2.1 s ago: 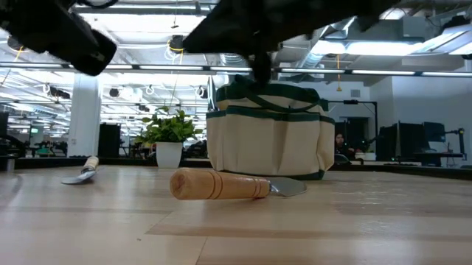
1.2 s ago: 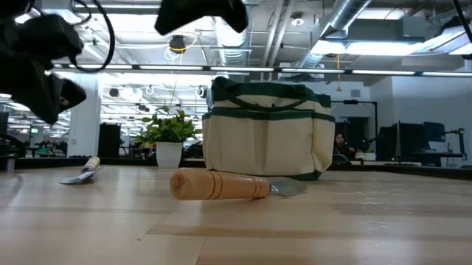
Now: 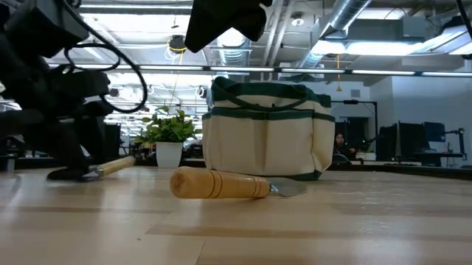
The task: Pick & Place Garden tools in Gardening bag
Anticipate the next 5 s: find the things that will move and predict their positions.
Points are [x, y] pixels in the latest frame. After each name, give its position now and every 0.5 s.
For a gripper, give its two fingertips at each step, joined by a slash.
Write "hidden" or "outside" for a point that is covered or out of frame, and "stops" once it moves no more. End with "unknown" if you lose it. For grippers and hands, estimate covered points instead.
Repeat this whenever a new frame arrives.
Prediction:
wide trowel with wooden handle: [91, 171] [103, 173] [104, 174] [105, 174] [105, 174] [105, 174] [109, 172] [112, 162] [112, 142] [126, 109] [137, 83]
robot's left gripper: [105, 164]/[90, 173] [120, 164]/[107, 171] [128, 157]/[115, 161] [115, 165]/[103, 162] [98, 171]/[88, 161] [92, 182]/[92, 169] [101, 180]/[101, 170] [103, 172]/[103, 172] [108, 150]/[108, 150] [117, 124]/[117, 124] [127, 95]/[127, 95]
robot's right gripper: [189, 46]/[189, 46] [192, 44]/[192, 44] [196, 47]/[196, 47] [199, 51]/[199, 51] [200, 50]/[200, 50] [200, 50]/[200, 50] [205, 53]/[205, 53] [205, 53]/[205, 53] [214, 55]/[214, 55] [210, 20]/[210, 20] [232, 39]/[232, 39]

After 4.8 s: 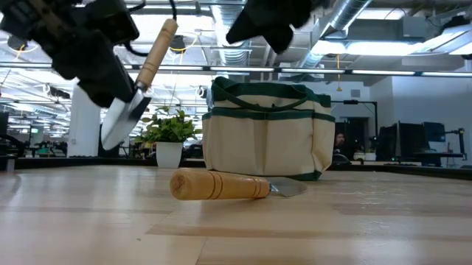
wide trowel with wooden handle: [137, 88] [136, 77] [139, 85] [122, 72] [122, 45] [151, 50] [134, 38] [127, 29] [138, 27] [157, 18] [186, 11]
robot's left gripper: [132, 98]/[132, 98] [128, 86]/[128, 86] [129, 92]/[129, 92] [112, 78]/[112, 78] [116, 47]/[116, 47] [132, 52]/[132, 52] [127, 40]/[127, 40] [121, 32]/[121, 32] [121, 28]/[121, 26] [145, 14]/[143, 2] outside
robot's right gripper: [225, 35]/[225, 35] [232, 39]/[232, 39] [198, 32]/[198, 32] [176, 33]/[176, 32] [177, 39]/[175, 20] [182, 41]/[180, 28] [191, 58]/[188, 45] [180, 58]/[178, 45] [181, 58]/[179, 52] [198, 59]/[196, 53] [220, 38]/[219, 34]

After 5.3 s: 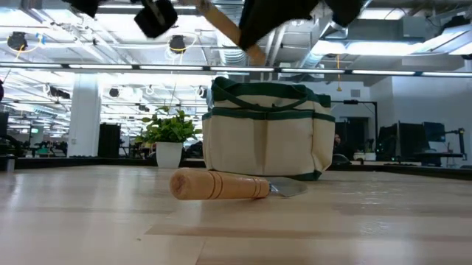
wide trowel with wooden handle: [209, 11] [244, 10] [279, 9] [303, 9] [310, 9] [317, 9] [316, 6] [315, 7] [315, 6] [310, 15] [294, 53]
robot's left gripper: outside outside outside [241, 6]/outside outside outside outside outside outside outside [295, 14]/[295, 14]
robot's right gripper: [238, 42]/[236, 39] [260, 21]/[258, 20] [289, 13]/[287, 15] [311, 45]/[307, 47] [316, 39]/[312, 42] [328, 44]/[322, 48] [325, 41]/[319, 44] [324, 41]/[318, 44] [324, 42]/[318, 45] [338, 36]/[315, 51] [362, 47]/[349, 57]

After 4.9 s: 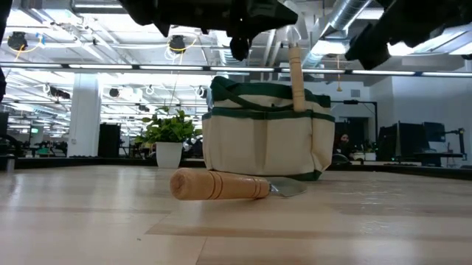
wide trowel with wooden handle: [294, 53] [293, 55] [283, 57] [285, 67] [290, 58] [287, 62] [272, 57] [266, 58] stops
robot's left gripper: [296, 13]/[296, 13] [293, 19]/[293, 19] [285, 21]/[285, 21] [287, 32]/[287, 32] [292, 13]/[292, 13] [289, 24]/[289, 24] [276, 26]/[276, 26] [270, 28]/[270, 28] stops
robot's right gripper: [364, 39]/[345, 55] [357, 57]/[355, 58] [357, 72]/[356, 73] [354, 75]/[354, 75] [354, 75]/[354, 75] [354, 75]/[354, 75] [352, 72]/[352, 72] [351, 71]/[351, 71] [348, 51]/[348, 51] [289, 94]/[289, 94] [279, 118]/[279, 118]

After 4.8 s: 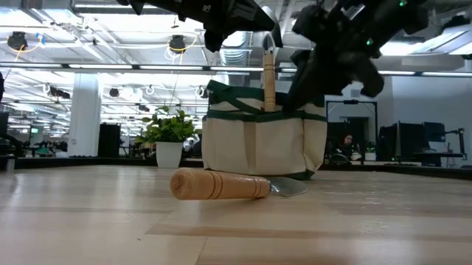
wide trowel with wooden handle: [268, 59] [268, 59] [271, 60] [273, 62] [276, 63] [278, 63] [278, 62] [277, 64] [277, 67] [275, 72] [272, 80]
robot's left gripper: [271, 25]/[271, 25] [271, 25]/[271, 25] [271, 25]/[271, 25] [275, 11]/[275, 11] [280, 36]/[280, 36] [279, 30]/[279, 30] [280, 27]/[280, 27] [279, 30]/[279, 30] [280, 30]/[280, 30] [278, 38]/[278, 38] [276, 43]/[276, 43]
robot's right gripper: [281, 108]/[281, 108] [275, 102]/[275, 102] [284, 118]/[284, 118] stops

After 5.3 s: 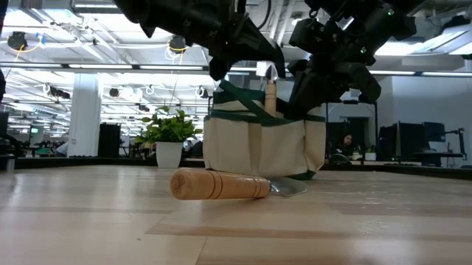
wide trowel with wooden handle: [271, 88] [276, 114] [277, 114] [280, 114] stops
robot's left gripper: [276, 55]/[276, 55] [286, 88]/[286, 88] [284, 82]/[284, 82] [281, 58]/[285, 51] outside outside outside [144, 2]/[143, 2] outside [153, 36]/[153, 35] [211, 53]/[211, 53]
robot's right gripper: [283, 118]/[283, 118] [282, 118]/[282, 118] [282, 98]/[282, 98] [305, 69]/[303, 69] [332, 18]/[331, 19] [336, 39]/[336, 39] [319, 49]/[319, 49] [346, 85]/[346, 85] [307, 116]/[307, 116] [286, 109]/[285, 109] [286, 102]/[286, 102]

